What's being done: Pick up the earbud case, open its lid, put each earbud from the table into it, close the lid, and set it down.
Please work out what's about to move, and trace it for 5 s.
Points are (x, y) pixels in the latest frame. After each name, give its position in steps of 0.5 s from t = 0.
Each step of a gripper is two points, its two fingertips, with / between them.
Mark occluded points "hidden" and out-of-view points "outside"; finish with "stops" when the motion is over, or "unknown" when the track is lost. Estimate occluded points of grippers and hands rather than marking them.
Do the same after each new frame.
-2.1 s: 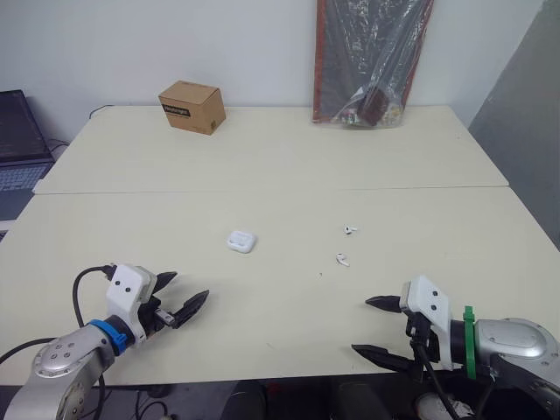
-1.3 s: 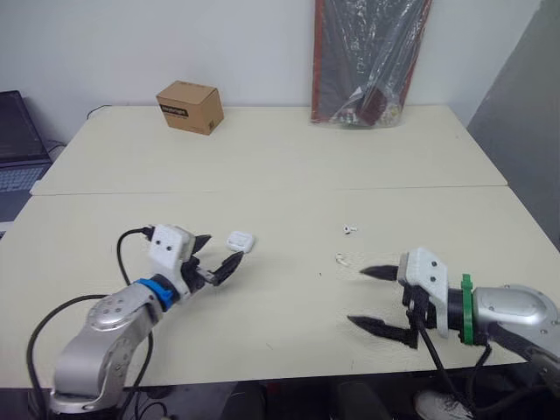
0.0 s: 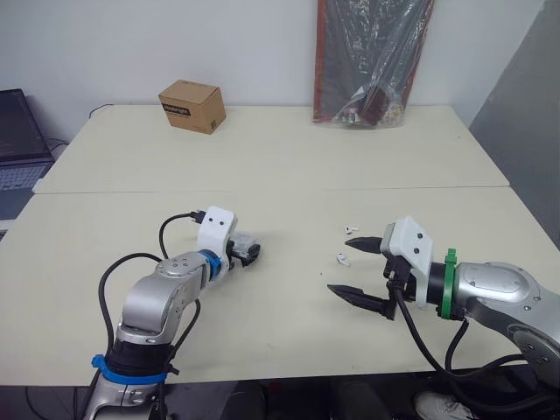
white earbud case: (242, 241) (241, 241) (244, 239) (259, 226) (281, 214) (291, 214) (294, 216) (298, 220) (305, 235) (301, 243) (295, 241)
left gripper: (226, 237)/(260, 246) (229, 240)/(257, 247) (234, 234)/(258, 245) (253, 215)/(271, 237) (279, 199)/(292, 231) (290, 198)/(300, 232) (293, 198)/(304, 234) (277, 202)/(289, 236) (265, 213)/(274, 240) (285, 221)/(289, 248) (288, 230)/(291, 252)
right gripper: (345, 242)/(327, 285) (342, 240)/(325, 283) (338, 231)/(317, 268) (319, 220)/(299, 237) (296, 219)/(280, 221) (288, 222)/(276, 221) (289, 224)/(281, 223) (295, 225)/(286, 229) (305, 232)/(297, 245) (304, 236)/(295, 253) (299, 234)/(290, 251)

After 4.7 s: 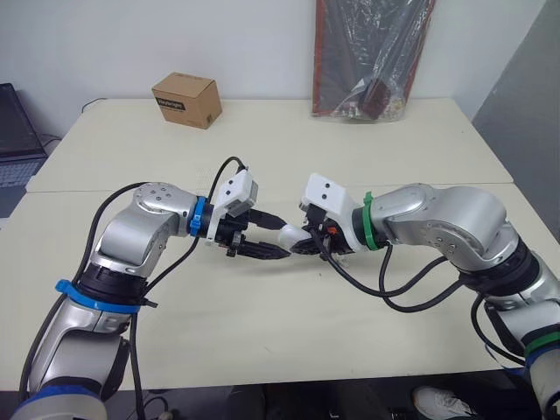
white earbud case: (296, 240) (295, 241) (294, 243) (293, 245) (290, 242) (286, 236) (282, 230) (279, 228) (276, 228) (272, 209) (272, 210)
left gripper: (288, 225)/(291, 255) (288, 233)/(291, 250) (287, 235)/(290, 252) (286, 236)/(288, 254) (283, 235)/(286, 251) (280, 232)/(284, 246) (277, 228)/(281, 241) (274, 230)/(278, 242) (270, 232)/(275, 244) (267, 213)/(272, 226) (267, 214)/(272, 227)
right gripper: (299, 233)/(290, 249) (298, 234)/(290, 253) (297, 236)/(289, 255) (296, 238)/(288, 257) (295, 232)/(286, 252) (293, 221)/(284, 243) (291, 209)/(281, 234) (291, 200)/(278, 223) (319, 189)/(308, 211) (341, 240)/(329, 259) (341, 246)/(329, 263)

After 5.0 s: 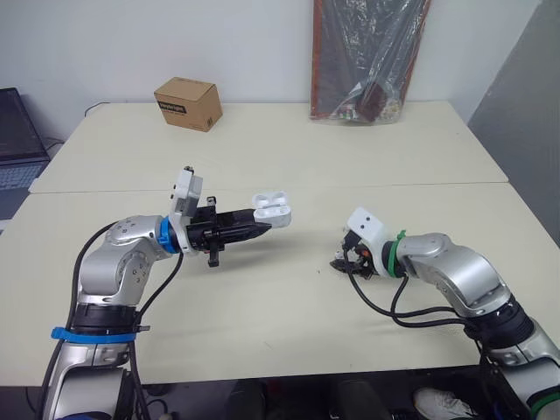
white earbud: (340, 257) (339, 257) (346, 273) (352, 288) (353, 297) hidden hidden hidden hidden hidden hidden
right gripper: (341, 246)/(329, 263) (339, 251)/(329, 263) (343, 268)/(339, 279) (347, 283)/(347, 294) (347, 291)/(347, 304) (350, 283)/(348, 304) (353, 276)/(349, 304) (353, 280)/(349, 304) (353, 285)/(349, 304) (353, 286)/(348, 305) (350, 290)/(347, 302)

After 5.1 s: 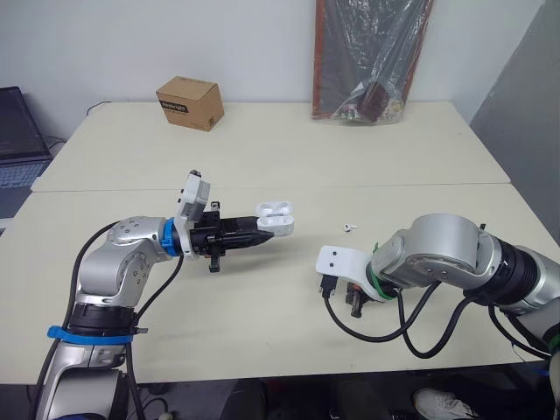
white earbud case: (275, 219) (275, 219) (273, 216) (272, 213) (278, 206) (284, 199) (286, 195) (287, 190) (288, 186) (290, 180) (293, 174)
white earbud: hidden hidden hidden (304, 207) (290, 189) (280, 178) (280, 179) (279, 179) (279, 179) (283, 176) (287, 173)
left gripper: (270, 221)/(275, 234) (270, 221)/(275, 234) (269, 219)/(274, 231) (268, 216)/(274, 228) (273, 208)/(279, 220) (279, 201)/(285, 213) (280, 198)/(286, 209) (281, 194)/(288, 206) (282, 191)/(289, 203) (285, 186)/(292, 198) (288, 181)/(295, 192)
right gripper: (349, 291)/(347, 301) (348, 291)/(347, 299) (328, 243)/(322, 250) (307, 196)/(298, 200) (291, 180)/(282, 187) (281, 170)/(271, 177) (281, 171)/(271, 178) (280, 171)/(271, 178) (280, 172)/(270, 179) (285, 169)/(275, 175) (290, 166)/(280, 171)

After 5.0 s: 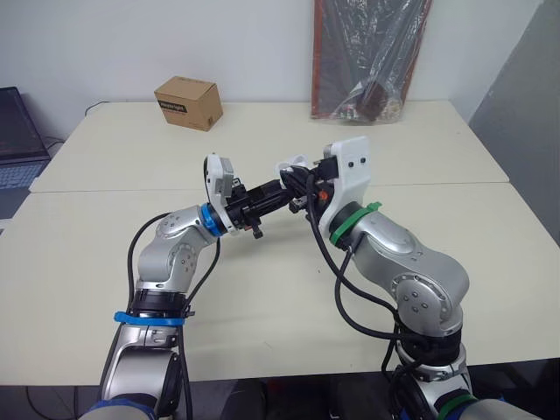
white earbud case: (293, 174) (291, 171) (288, 171) (269, 188) (263, 198) (263, 200) (263, 198) (264, 198) (265, 201) (266, 204) (268, 204)
white earbud: (287, 173) (283, 172) (281, 171) (261, 187) (254, 197) (255, 198) (254, 196) (255, 196) (257, 198) (258, 202) (260, 202)
white earbud: hidden hidden hidden (350, 229) (350, 229) (350, 229) (347, 228) (357, 234) (366, 254) (375, 278) (377, 284)
left gripper: (288, 181)/(295, 192) (284, 178)/(292, 190) (281, 176)/(289, 186) (261, 191)/(267, 203) (255, 201)/(260, 213) (255, 202)/(261, 214) (255, 200)/(261, 212) (256, 199)/(262, 212) (257, 202)/(263, 215) (258, 205)/(264, 218) (260, 205)/(266, 218)
right gripper: (290, 166)/(280, 171) (287, 165)/(263, 177) (314, 164)/(289, 173) (343, 207)/(326, 224) (355, 220)/(342, 237) (353, 219)/(339, 237) (347, 223)/(339, 232) (357, 229)/(351, 238) (364, 250)/(361, 259) (370, 273)/(370, 284) (375, 275)/(374, 295)

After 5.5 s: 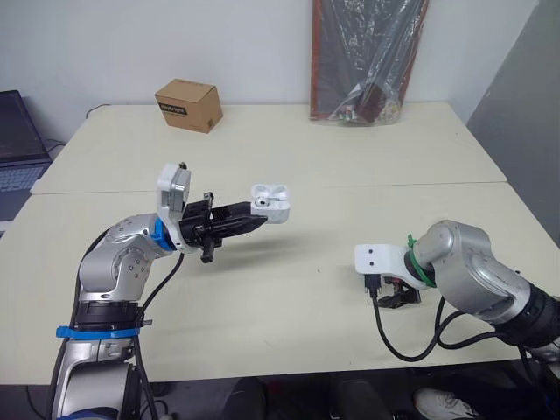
white earbud case: (270, 204) (272, 202) (272, 202) (272, 202) (272, 202) (272, 201) (275, 203) (281, 200) (287, 197) (292, 191) (294, 187)
white earbud: (262, 202) (264, 200) (264, 200) (264, 200) (264, 199) (263, 199) (267, 201) (273, 199) (279, 196) (284, 191) (287, 186)
white earbud: (378, 285) (378, 285) hidden hidden hidden (324, 222) (315, 189) (304, 181) (301, 183) (302, 182) (304, 178)
left gripper: (262, 205)/(268, 218) (264, 203)/(270, 216) (264, 203)/(270, 216) (264, 203)/(270, 216) (264, 203)/(270, 215) (264, 202)/(270, 214) (267, 204)/(274, 216) (273, 202)/(280, 214) (279, 198)/(287, 210) (284, 194)/(292, 206) (286, 190)/(295, 202)
right gripper: (379, 272)/(377, 304) (376, 274)/(374, 297) (373, 277)/(372, 293) (371, 280)/(370, 290) (363, 270)/(362, 281) (330, 224)/(324, 235) (315, 182)/(306, 191) (304, 175)/(295, 183) (302, 177)/(293, 186) (303, 176)/(295, 184) (305, 171)/(297, 180)

